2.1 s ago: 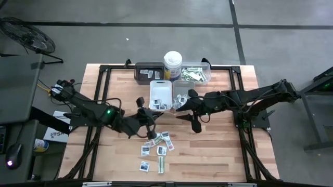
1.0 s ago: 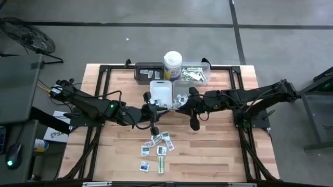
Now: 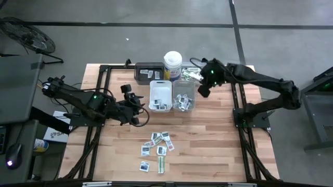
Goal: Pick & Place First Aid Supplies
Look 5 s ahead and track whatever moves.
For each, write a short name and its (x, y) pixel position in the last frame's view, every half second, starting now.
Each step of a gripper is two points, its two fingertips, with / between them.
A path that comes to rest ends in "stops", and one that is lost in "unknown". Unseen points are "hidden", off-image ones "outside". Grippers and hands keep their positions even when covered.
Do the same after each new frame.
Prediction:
robot's left gripper: (144, 97)/(145, 103) (134, 89)/(136, 95) (130, 89)/(132, 94) (129, 88)/(130, 94) (127, 88)/(129, 94) (131, 101)/(131, 106) (136, 116)/(135, 121) (139, 132)/(137, 137) (139, 149)/(137, 154) (143, 163)/(139, 167) (143, 167)/(139, 170)
robot's right gripper: (199, 83)/(199, 83) (199, 76)/(199, 76) (198, 77)/(198, 77) (199, 77)/(199, 77) (198, 78)/(200, 76) (198, 71)/(203, 67) (199, 69)/(203, 65) (194, 86)/(197, 80) (193, 97)/(195, 89) (194, 98)/(196, 90) (195, 99)/(197, 92)

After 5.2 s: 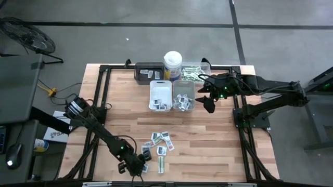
square blue and white packet: (144, 168) (143, 170) (145, 163) (155, 140) (165, 111) hidden hidden (161, 100) stops
robot's left gripper: (143, 167)/(138, 169) (138, 169)/(137, 169) (140, 166)/(140, 166) (157, 142)/(157, 142) (164, 116)/(164, 116) (161, 100)/(161, 100) (159, 97)/(159, 97) (159, 96)/(159, 98) (160, 96)/(159, 102) (148, 108)/(146, 113) (139, 127)/(138, 132)

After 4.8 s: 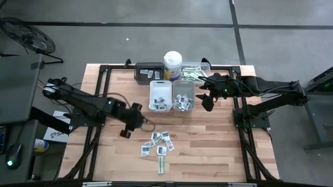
square white wipe packet: (145, 151) (145, 151) (145, 151) (145, 151) hidden hidden hidden hidden (171, 139) (180, 112) (184, 98)
robot's left gripper: (141, 121)/(139, 126) (142, 136)/(140, 142) (146, 145)/(143, 153) (145, 147)/(144, 154) (144, 148)/(143, 155) (143, 146)/(143, 152) (142, 149)/(142, 150) (143, 150)/(143, 151) (156, 127)/(156, 127) (164, 112)/(164, 112) (171, 97)/(171, 97)

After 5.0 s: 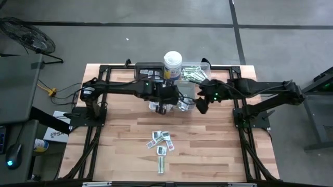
robot's left gripper: (171, 97)/(171, 97) (173, 87)/(173, 88) (174, 89)/(174, 89) (175, 89)/(175, 89) (174, 86)/(172, 91) (170, 86)/(167, 92) (169, 88)/(165, 94) (166, 89)/(163, 95) (155, 108)/(152, 113) (152, 131)/(149, 136) (149, 138)/(149, 145)
robot's right gripper: (194, 101)/(198, 95) (178, 93)/(183, 89) (176, 90)/(180, 88) (177, 91)/(177, 91) (179, 90)/(179, 90) (184, 91)/(184, 91) (182, 95)/(182, 95) (181, 96)/(183, 94) (185, 95)/(188, 91) (190, 98)/(193, 93) (193, 103)/(196, 97)

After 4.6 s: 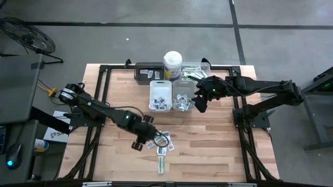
small white wrapped bandage: (151, 144) hidden hidden hidden hidden hidden (155, 114) (154, 84) (150, 73) hidden (146, 79)
robot's left gripper: (152, 133)/(149, 139) (149, 140)/(150, 146) (149, 142)/(150, 148) (149, 142)/(150, 147) (147, 147)/(148, 147) (146, 143)/(146, 143) (145, 119)/(145, 119) (141, 84)/(141, 84) (143, 72)/(143, 72) (144, 73)/(144, 74) (143, 75)/(142, 78)
robot's right gripper: (191, 100)/(194, 94) (193, 103)/(196, 98) (193, 104)/(196, 99) (194, 107)/(197, 101) (194, 107)/(197, 101) (194, 107)/(197, 102) (194, 106)/(197, 101) (194, 103)/(197, 98) (194, 98)/(198, 94) stops

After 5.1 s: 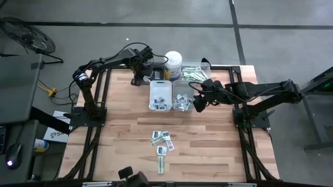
robot's left gripper: (143, 76)/(142, 79) (144, 86)/(143, 89) (136, 99)/(136, 102) (135, 114)/(136, 117) (137, 117)/(138, 120) (137, 116)/(138, 120) (136, 116)/(137, 120) (136, 116)/(136, 119) (136, 116)/(136, 119) (136, 116)/(136, 119) (143, 117)/(144, 121)
robot's right gripper: (194, 97)/(198, 93) (190, 110)/(193, 105) (178, 138)/(178, 131) (177, 150)/(175, 144) (173, 152)/(170, 143) (172, 154)/(168, 145) (176, 150)/(174, 142) (176, 148)/(175, 143) (176, 147)/(175, 145) (175, 146)/(175, 146) (174, 141)/(174, 141)

